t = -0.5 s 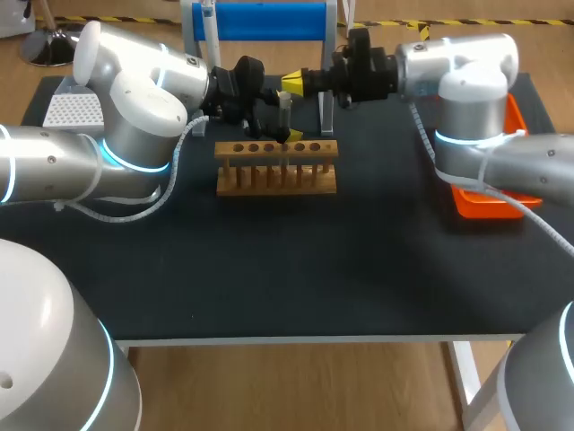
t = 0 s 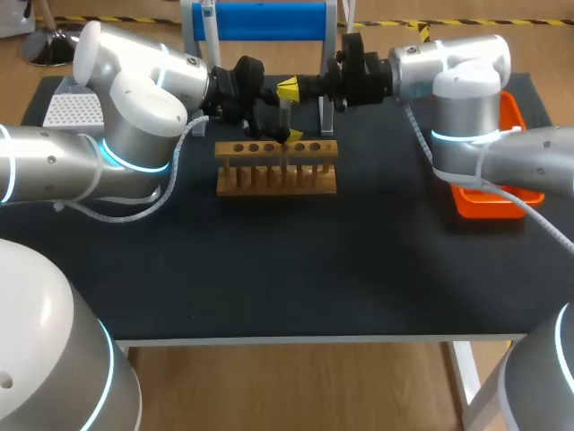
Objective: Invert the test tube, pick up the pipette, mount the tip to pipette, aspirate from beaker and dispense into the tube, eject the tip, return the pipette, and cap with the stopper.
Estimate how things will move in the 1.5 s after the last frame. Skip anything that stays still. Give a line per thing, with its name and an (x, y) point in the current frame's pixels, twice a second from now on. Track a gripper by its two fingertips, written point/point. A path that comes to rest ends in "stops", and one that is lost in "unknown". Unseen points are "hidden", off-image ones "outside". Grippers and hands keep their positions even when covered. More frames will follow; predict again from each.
robot's right gripper: (275, 91)/(275, 91) (272, 93)/(272, 93) (274, 86)/(274, 86) (296, 74)/(296, 61)

